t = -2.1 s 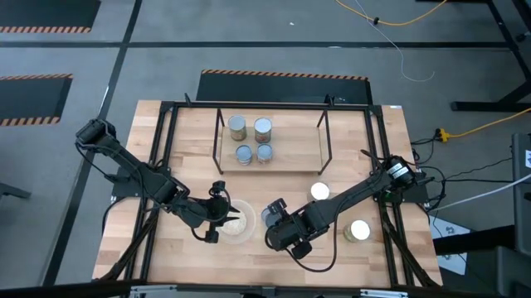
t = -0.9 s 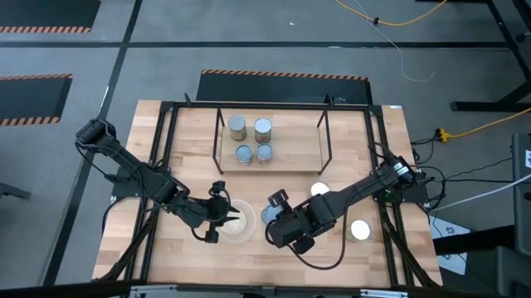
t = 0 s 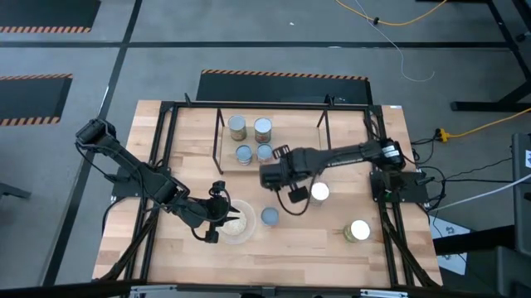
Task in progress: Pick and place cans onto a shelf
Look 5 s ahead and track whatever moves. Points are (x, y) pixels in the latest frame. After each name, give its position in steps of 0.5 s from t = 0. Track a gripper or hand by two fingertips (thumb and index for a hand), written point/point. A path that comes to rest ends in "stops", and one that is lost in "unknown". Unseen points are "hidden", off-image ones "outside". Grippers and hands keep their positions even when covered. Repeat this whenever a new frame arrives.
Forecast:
robot's right gripper: (286, 175)/(286, 175) (284, 164)/(284, 164) (284, 162)/(284, 162) (284, 163)/(284, 161) (285, 164)/(283, 160) (294, 166)/(292, 161) (293, 158)/(293, 153) (288, 158)/(290, 155) (288, 157)/(291, 154) (286, 159)/(289, 156) (290, 161)/(291, 159)

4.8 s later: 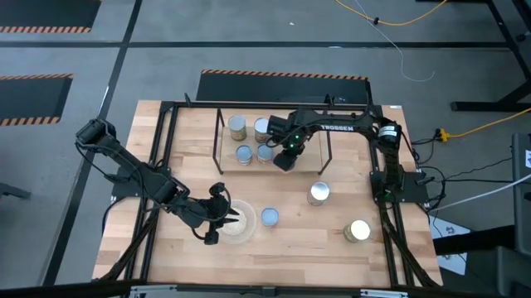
short can with blue-grey lid: hidden (288, 167) (286, 164) (284, 161) (282, 157) (282, 157) (283, 157) (283, 157) (284, 157) hidden hidden
robot's right gripper: (289, 162)/(292, 159) (290, 159)/(290, 159) (284, 153)/(283, 152) (280, 153)/(280, 152) (278, 152)/(276, 150) (278, 152)/(276, 150) (283, 152)/(281, 149) (284, 148)/(285, 145) (286, 149)/(287, 146) stops

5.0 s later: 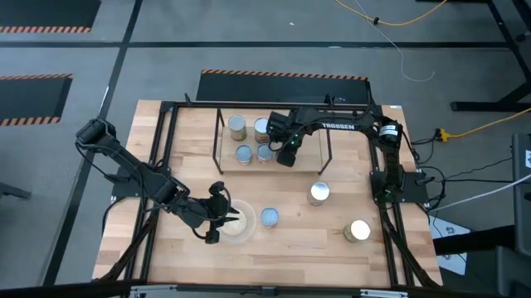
can with teal and red label: (270, 218) (270, 218) (270, 218) (270, 218) (270, 218) hidden hidden hidden hidden hidden (274, 196)
robot's left gripper: (240, 214)/(239, 219) (240, 214)/(239, 219) (240, 214)/(239, 219) (242, 207)/(242, 212) (221, 183)/(220, 188) (218, 192)/(218, 197) stops
robot's right gripper: (288, 152)/(289, 150) (286, 151)/(286, 150) (285, 151)/(286, 149) (281, 147)/(282, 143) (275, 182)/(274, 177) (277, 222)/(275, 218) (276, 230)/(273, 225) (275, 226)/(273, 222) (274, 225)/(273, 223) (274, 223)/(274, 223) (280, 203)/(280, 203)

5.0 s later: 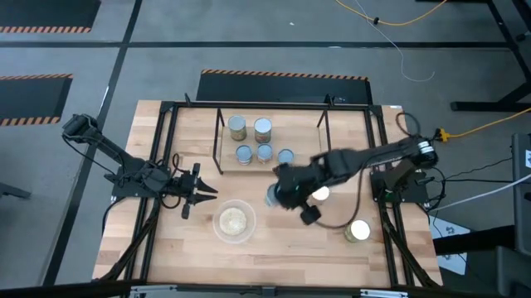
can with teal and red label: (274, 196) (287, 144) (287, 132) (286, 133) (285, 132) (285, 133) hidden hidden (285, 132) stops
hand on the right: outside outside outside (331, 296)/(336, 289) (318, 295)/(327, 288) (317, 295)/(326, 288) outside outside outside outside outside
robot's right gripper: (280, 203)/(280, 203) (293, 151)/(293, 151) (293, 137)/(293, 136) (293, 137)/(292, 136) (291, 135)/(290, 134) (291, 136)/(290, 133) (288, 134)/(286, 132) (288, 153)/(287, 149) (308, 200)/(309, 196) (320, 201)/(321, 197) (316, 199)/(317, 195)

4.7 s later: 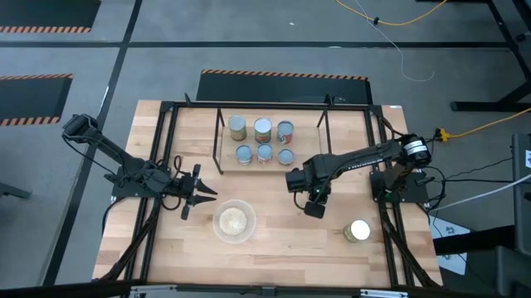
robot's right gripper: (320, 200)/(321, 197) (315, 197)/(316, 194) (316, 196)/(316, 195) (313, 198)/(313, 198) (305, 194)/(305, 194) (312, 165)/(312, 165) (314, 140)/(314, 140) (312, 133)/(312, 133) stops

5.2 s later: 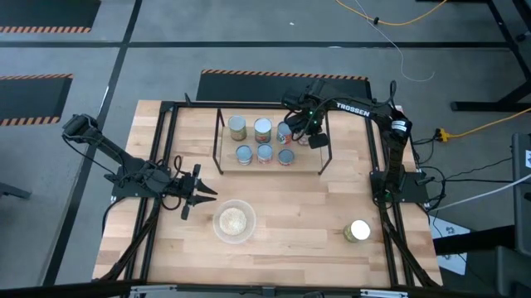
robot's right gripper: (311, 134)/(310, 133) (310, 134)/(310, 133) (311, 134)/(311, 133) (300, 133)/(300, 132) (301, 206)/(301, 205) (314, 239)/(316, 234) (342, 238)/(344, 232) (355, 236)/(358, 231) stops

